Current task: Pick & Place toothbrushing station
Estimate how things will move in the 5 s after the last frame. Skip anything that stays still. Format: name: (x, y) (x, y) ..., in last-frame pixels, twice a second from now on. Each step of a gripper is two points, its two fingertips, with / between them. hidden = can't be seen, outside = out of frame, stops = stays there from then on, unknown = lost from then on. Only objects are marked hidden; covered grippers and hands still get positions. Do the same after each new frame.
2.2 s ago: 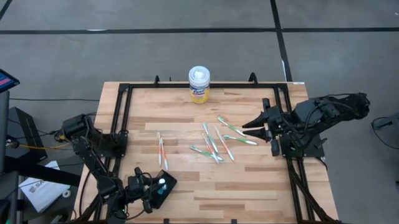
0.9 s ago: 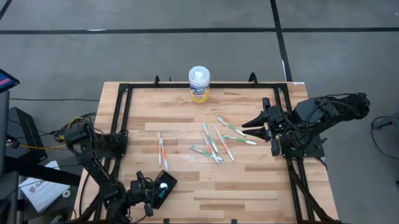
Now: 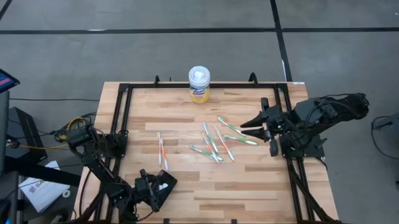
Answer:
robot's left gripper: (166, 176)/(170, 186) (163, 172)/(167, 180) (153, 145)/(155, 154) (154, 127)/(157, 131) (179, 138)/(180, 140) (176, 119)/(177, 121) (163, 123)/(166, 125) (162, 130)/(165, 131) (156, 128)/(161, 130) (155, 133)/(160, 134) (154, 136)/(159, 137)
robot's right gripper: (241, 132)/(241, 127) (242, 126)/(242, 121) (223, 139)/(223, 135) (204, 124)/(205, 121) (199, 94)/(200, 90) (205, 76)/(207, 73) (206, 75)/(208, 73) (208, 69)/(209, 67) stops

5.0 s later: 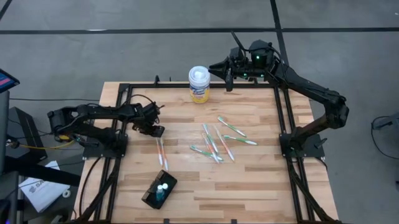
orange and white toothbrush: (159, 149) (159, 149) (156, 149) (157, 142) (161, 128) (159, 122) (151, 147) (149, 163) (147, 178) (145, 191) (143, 189)
robot's left gripper: (154, 136)/(159, 137) (156, 135)/(160, 136) (158, 136)/(158, 136) (164, 126)/(165, 126) (161, 111)/(161, 111) (154, 104)/(154, 104) (144, 139)/(144, 140) (147, 166)/(146, 166) (148, 180)/(148, 180) (135, 194)/(135, 194) (135, 188)/(135, 188)
robot's right gripper: (208, 71)/(209, 68) (208, 71)/(209, 68) (208, 71)/(209, 68) (209, 66)/(210, 63) (211, 60)/(212, 57) (210, 56)/(211, 53) (206, 61)/(207, 58) (204, 67)/(204, 64) (201, 81)/(201, 78) (188, 99)/(188, 95) (189, 94)/(188, 91)

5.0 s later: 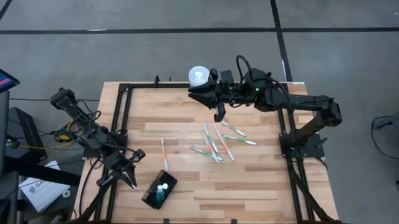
robot's left gripper: (135, 188)/(135, 188) (138, 195)/(138, 196) (142, 193)/(142, 193) (143, 191)/(141, 194) (146, 187)/(138, 194) (152, 144)/(149, 154) (163, 125)/(166, 127) (164, 137)/(168, 138) (163, 134)/(168, 134) (158, 134)/(164, 134) (159, 141)/(164, 141)
robot's right gripper: (189, 94)/(188, 91) (188, 97)/(188, 93) (184, 109)/(184, 105) (184, 111)/(183, 107) (184, 113)/(183, 109) (185, 102)/(185, 98) (187, 91)/(186, 87) (189, 82)/(188, 79) (191, 80)/(191, 77) (198, 87)/(196, 84) (200, 92)/(198, 89)

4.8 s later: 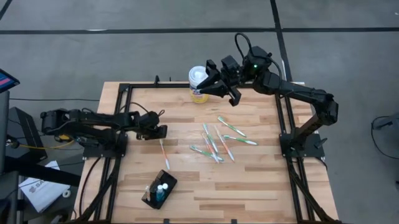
orange and white toothbrush: (165, 154) (165, 154) (165, 154) (173, 142) (176, 128) (162, 118) (144, 150) (135, 185) (144, 187) (147, 191) (148, 194)
robot's left gripper: (159, 138)/(165, 137) (160, 142)/(166, 141) (161, 142)/(164, 142) (170, 134)/(170, 134) (171, 108)/(172, 108) (153, 106)/(153, 106) (139, 148)/(139, 148) (134, 175)/(134, 175) (145, 178)/(145, 178) (145, 183)/(144, 184) (146, 189)/(146, 189)
robot's right gripper: (200, 91)/(197, 88) (201, 93)/(198, 90) (201, 92)/(199, 89) (202, 91)/(199, 88) (204, 82)/(202, 79) (201, 74)/(199, 71) (197, 76)/(195, 73) (194, 84)/(192, 81) (192, 91)/(190, 88) (192, 94)/(190, 91) (192, 99)/(190, 95)

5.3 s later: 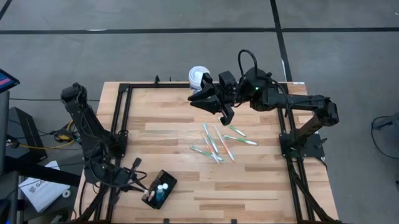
robot's left gripper: (147, 191)/(147, 192) (148, 192)/(148, 192) (150, 184)/(147, 191) (145, 165)/(141, 175) (123, 91)/(124, 96) (124, 89)/(126, 92) (162, 102)/(163, 105) (194, 95)/(195, 98) (186, 99)/(187, 102) (168, 91)/(169, 94) (164, 97)/(165, 99)
robot's right gripper: (190, 103)/(188, 99) (190, 103)/(188, 99) (190, 102)/(188, 98) (190, 95)/(189, 91) (210, 57)/(213, 54) (214, 90)/(216, 88) (215, 97)/(217, 95) (219, 85)/(220, 83) (219, 101)/(221, 100) (226, 109)/(228, 107) (216, 131)/(218, 130)

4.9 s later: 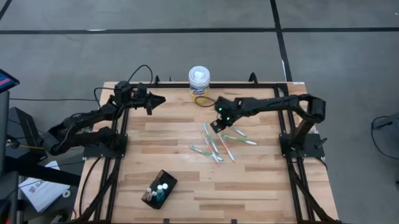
orange and white toothbrush: (224, 144) (224, 144) (224, 144) (224, 144) (224, 144) (224, 143) (220, 134) (199, 112) (178, 110) (161, 129) (151, 136)
robot's right gripper: (217, 127)/(219, 126) (213, 134)/(216, 133) (216, 127)/(220, 126) (218, 130)/(221, 128) (217, 130)/(221, 129) (215, 132)/(218, 131) (211, 125)/(211, 125) (190, 95)/(190, 95) (171, 102)/(171, 102) (151, 120)/(151, 120) (147, 128)/(147, 128)

